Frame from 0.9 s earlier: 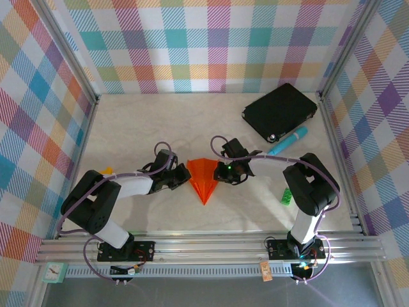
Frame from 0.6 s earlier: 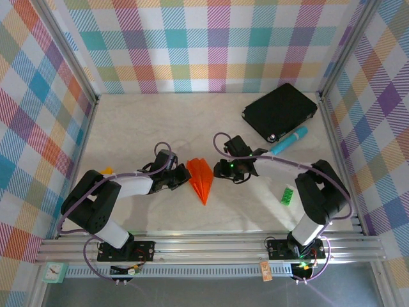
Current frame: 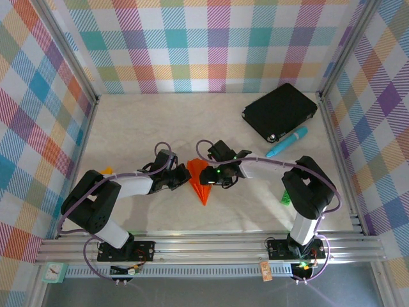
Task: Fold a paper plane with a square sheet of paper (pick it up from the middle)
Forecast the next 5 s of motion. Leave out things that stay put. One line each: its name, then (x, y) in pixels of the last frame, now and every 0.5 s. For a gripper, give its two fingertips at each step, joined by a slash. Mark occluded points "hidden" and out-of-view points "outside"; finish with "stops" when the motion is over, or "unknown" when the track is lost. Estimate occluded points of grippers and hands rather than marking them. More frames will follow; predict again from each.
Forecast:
orange paper plane: (201, 178) (202, 178) (202, 178) (202, 178) (201, 178) (201, 178) (201, 179) (203, 179) (204, 179) (206, 179) (209, 149)
robot's left gripper: (190, 177)/(190, 177) (190, 177)/(190, 177) (190, 177)/(191, 177) (191, 177)/(191, 177) (190, 177)/(191, 177) (190, 177)/(191, 177) (190, 177)/(191, 177) (184, 174)/(189, 171) (170, 177)/(180, 170) (163, 180)/(176, 170) (156, 183)/(172, 172)
robot's right gripper: (202, 182)/(213, 183) (199, 185)/(209, 186) (194, 187)/(204, 186) (197, 189)/(206, 187) (201, 187)/(206, 186) (200, 185)/(206, 184) (200, 188)/(206, 188) (201, 189)/(206, 188) (200, 188)/(206, 188) (205, 185)/(207, 185) (208, 154)/(209, 154)

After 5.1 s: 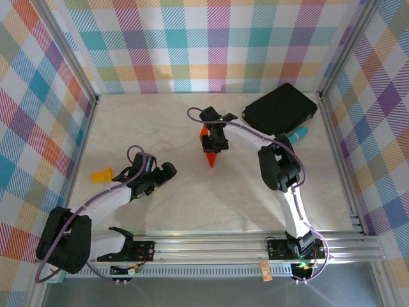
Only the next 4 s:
robot's left gripper: (156, 183)/(172, 172) (156, 184)/(173, 172) (156, 185)/(173, 174) (156, 186)/(173, 174) (152, 170)/(169, 158) (124, 150)/(144, 138) (110, 165)/(132, 156) (121, 158)/(142, 153) (129, 152)/(150, 150)
robot's right gripper: (209, 151)/(210, 151) (208, 154)/(213, 153) (210, 152)/(216, 151) (208, 148)/(215, 147) (206, 142)/(216, 141) (234, 119)/(255, 121) (285, 148)/(308, 156) (273, 147)/(295, 149) (273, 147)/(294, 149)

